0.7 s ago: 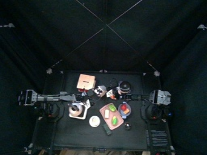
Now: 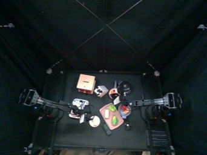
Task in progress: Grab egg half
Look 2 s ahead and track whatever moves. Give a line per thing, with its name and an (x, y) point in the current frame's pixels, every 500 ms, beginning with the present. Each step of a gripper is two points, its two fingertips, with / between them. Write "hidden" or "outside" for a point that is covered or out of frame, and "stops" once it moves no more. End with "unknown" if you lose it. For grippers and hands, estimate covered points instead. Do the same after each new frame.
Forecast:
robot's left gripper: (93, 114)/(92, 121) (94, 116)/(91, 123) (95, 117)/(92, 124) stops
robot's right gripper: (111, 95)/(111, 95) (115, 95)/(115, 95) stops

